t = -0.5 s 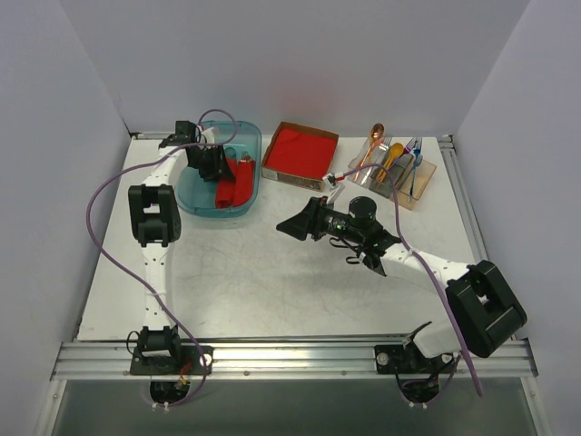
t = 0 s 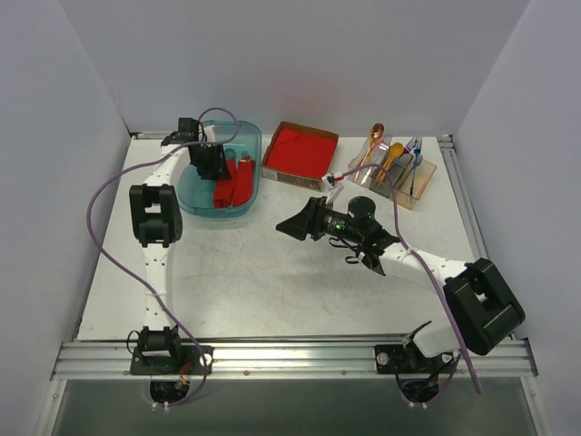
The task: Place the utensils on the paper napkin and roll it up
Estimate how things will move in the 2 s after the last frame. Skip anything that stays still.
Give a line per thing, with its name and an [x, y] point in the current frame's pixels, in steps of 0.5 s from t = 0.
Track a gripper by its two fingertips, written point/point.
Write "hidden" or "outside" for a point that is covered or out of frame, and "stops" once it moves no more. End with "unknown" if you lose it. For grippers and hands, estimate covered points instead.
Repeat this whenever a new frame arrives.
robot's left gripper: [221, 182]/[230, 180] [214, 182]/[229, 179] [199, 174]/[222, 171] [193, 219]/[217, 214] [192, 238]/[214, 236]
robot's right gripper: [278, 226]/[288, 224] [277, 227]/[288, 224] [281, 225]/[298, 220] [312, 211]/[339, 206] [325, 215]/[354, 212]

